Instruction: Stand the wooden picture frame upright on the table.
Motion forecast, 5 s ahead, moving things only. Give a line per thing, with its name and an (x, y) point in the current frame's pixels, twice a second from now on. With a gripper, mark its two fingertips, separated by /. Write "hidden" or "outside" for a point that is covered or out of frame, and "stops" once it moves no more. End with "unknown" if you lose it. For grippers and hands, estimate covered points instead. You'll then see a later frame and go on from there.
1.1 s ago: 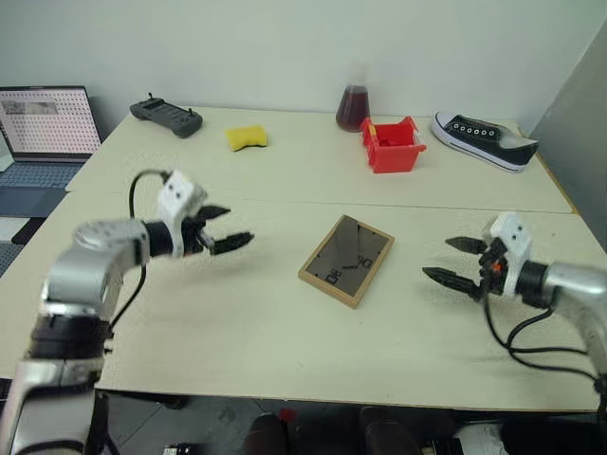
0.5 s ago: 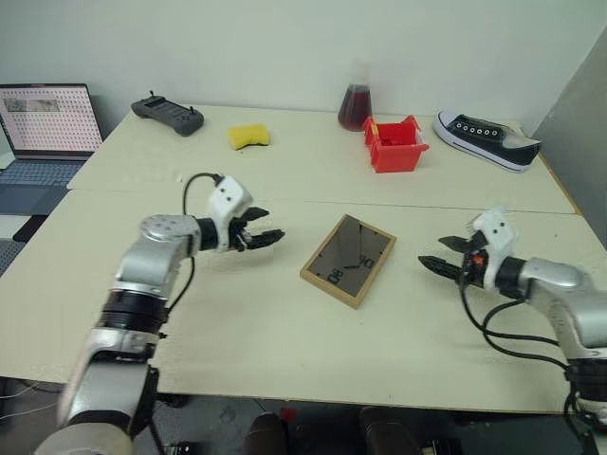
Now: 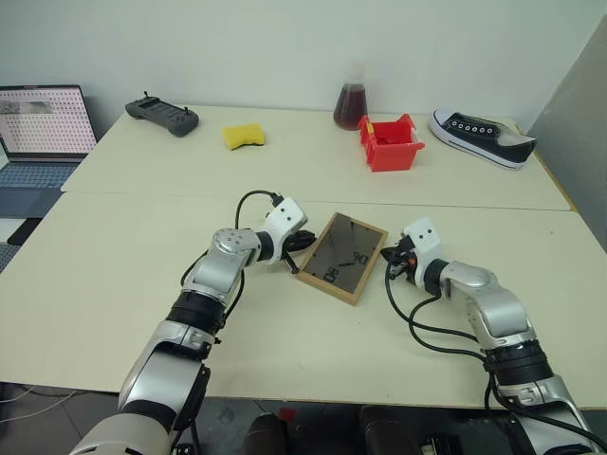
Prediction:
wooden picture frame: (342, 258) (333, 263) (336, 268) (328, 272) (325, 282) (322, 285) (315, 288) (311, 289) (317, 283) (316, 256) (317, 236)
left gripper: (314, 234)/(317, 239) (295, 264)/(299, 269) (286, 272)/(289, 275) (293, 270)/(297, 273) (275, 290)/(279, 294) (282, 303)/(288, 304) (299, 309)/(307, 307) (312, 315)/(321, 310) (310, 316)/(317, 311) (305, 292)/(311, 289) (301, 276)/(307, 273)
right gripper: (384, 250)/(380, 252) (367, 263)/(363, 267) (389, 262)/(385, 264) (367, 261)/(363, 264) (363, 277)/(359, 280) (363, 276)/(359, 278) (352, 275)/(348, 278) (345, 274)/(341, 277) (358, 266)/(354, 268) (333, 227)/(324, 244) (325, 196)/(311, 226)

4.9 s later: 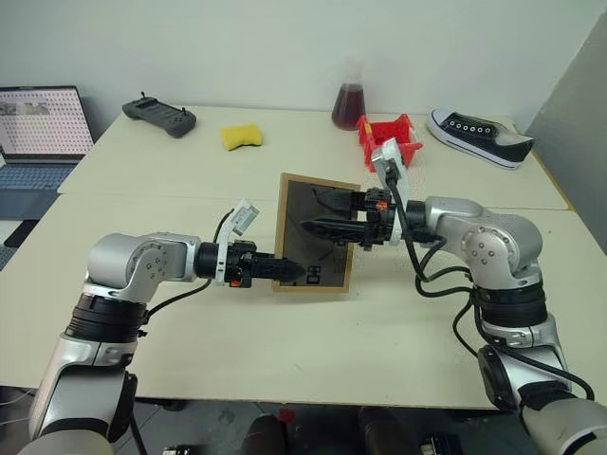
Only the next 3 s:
wooden picture frame: (316, 234) (320, 245) (325, 253) (332, 252) (338, 250) (336, 219) (328, 229)
left gripper: (301, 274)/(306, 271) (303, 283)/(309, 280) (306, 290)/(312, 287) (299, 274)/(304, 271) (291, 258)/(297, 255) (275, 241)/(284, 246) (258, 241)/(283, 262)
right gripper: (314, 196)/(300, 224) (371, 196)/(357, 235) (408, 189)/(396, 234) (390, 201)/(383, 240) (371, 213)/(369, 245) (352, 217)/(346, 240) (337, 253)/(328, 268)

